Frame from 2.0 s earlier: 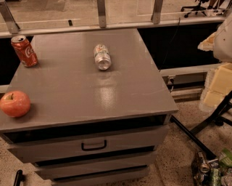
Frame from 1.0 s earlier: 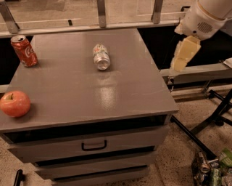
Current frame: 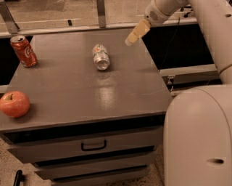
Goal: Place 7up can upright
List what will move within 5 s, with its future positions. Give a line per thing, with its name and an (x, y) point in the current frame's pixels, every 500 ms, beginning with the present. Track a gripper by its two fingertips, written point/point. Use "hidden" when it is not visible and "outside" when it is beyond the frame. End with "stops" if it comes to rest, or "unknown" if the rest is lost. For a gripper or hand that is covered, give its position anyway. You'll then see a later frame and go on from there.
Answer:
silver 7up can: (101, 57) (101, 57) (101, 57) (101, 57) (101, 57) (101, 57) (101, 57) (102, 56) (104, 56) (105, 55) (106, 55)
robot gripper: (127, 44)/(146, 17) (125, 41)/(145, 16) (115, 43)/(139, 20) (100, 47)/(131, 26) (86, 51)/(123, 33) (85, 55)/(121, 38) (83, 59)/(120, 43) (86, 61)/(122, 45) (89, 61)/(119, 46) (92, 60)/(115, 48) (95, 58)/(111, 49)

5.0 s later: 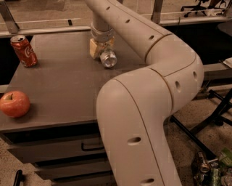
silver 7up can: (106, 55) (106, 54) (105, 52) (105, 50) (109, 49) (114, 49) (116, 53) (119, 47) (118, 45) (115, 41) (113, 41)
robot gripper: (95, 58)/(111, 49) (96, 57)/(110, 48) (93, 53)/(107, 45) (92, 52)/(106, 42) (95, 49)/(108, 40) (99, 47)/(110, 37) (100, 47)/(111, 36) (104, 39)/(113, 27) (103, 37)/(111, 25) (102, 35)/(107, 21) (101, 35)/(104, 21)

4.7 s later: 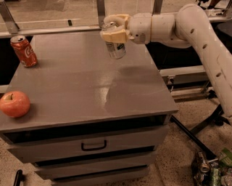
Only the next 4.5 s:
silver 7up can: (114, 40) (113, 41) (114, 43) (115, 46) (116, 49) (117, 54) (114, 58) stops
robot gripper: (101, 34)/(105, 20) (101, 36)/(103, 21) (102, 39)/(104, 23) (105, 43)/(107, 27) (108, 47)/(109, 31) (108, 52)/(110, 34) (105, 59)/(109, 39) (109, 70)/(114, 31) (112, 69)/(119, 21) (114, 65)/(121, 14)

